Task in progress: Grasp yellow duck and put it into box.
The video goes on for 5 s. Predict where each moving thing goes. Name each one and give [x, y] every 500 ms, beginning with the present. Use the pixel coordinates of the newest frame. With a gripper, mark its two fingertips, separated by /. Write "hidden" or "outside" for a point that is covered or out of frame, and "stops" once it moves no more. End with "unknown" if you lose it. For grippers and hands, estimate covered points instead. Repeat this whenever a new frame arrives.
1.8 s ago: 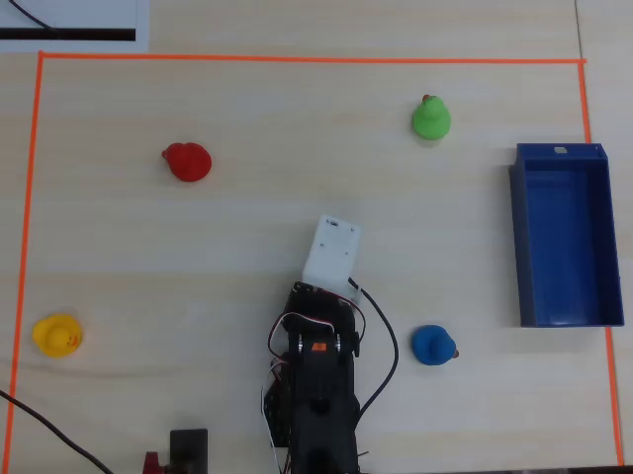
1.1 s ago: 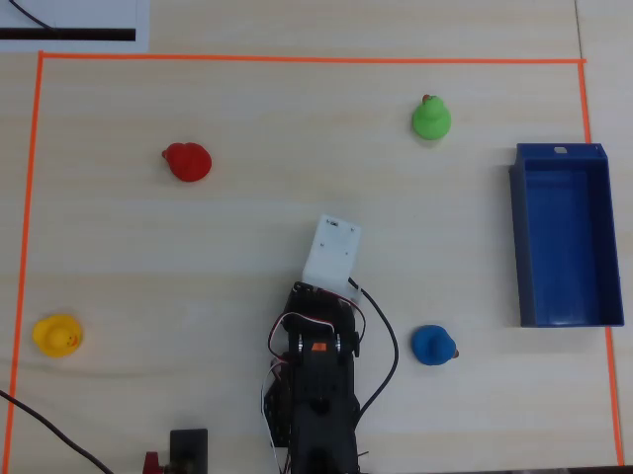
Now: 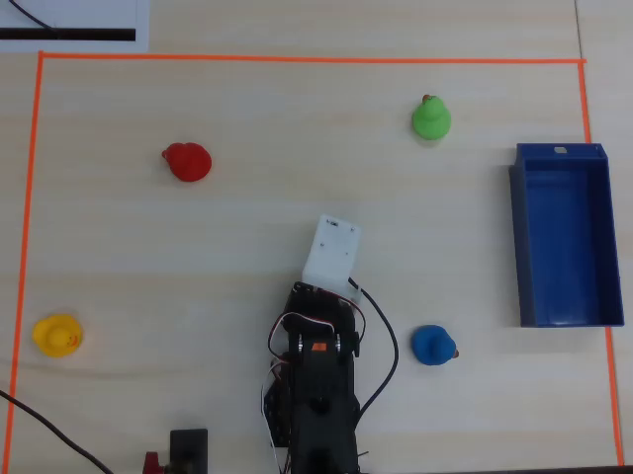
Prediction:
gripper: [315, 293]/[315, 293] [318, 269]/[305, 266] [288, 289]/[234, 285] [209, 337]/[142, 348] [165, 357]/[96, 375] [118, 365]/[52, 392] [87, 353]/[21, 381] [79, 327]/[9, 348] [87, 329]/[20, 347] [91, 333]/[59, 340] [100, 331]/[92, 332]

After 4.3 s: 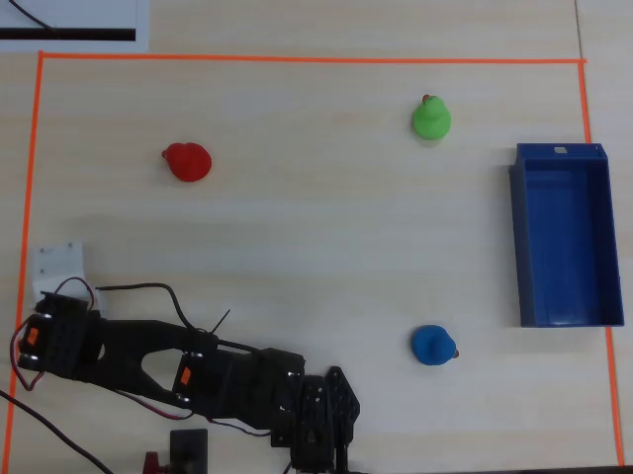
yellow rubber duck: hidden hidden hidden [368, 33] [617, 87] [601, 161] hidden [578, 192] [564, 204] stops
gripper: [92, 332]/[33, 346] [87, 334]/[79, 335] [99, 227]/[91, 227] [420, 27]/[414, 21] outside [605, 183]/[600, 178] [579, 201]/[574, 197] [586, 211]/[570, 197] [570, 196]/[570, 196] [436, 164]/[436, 164] [313, 237]/[313, 237]

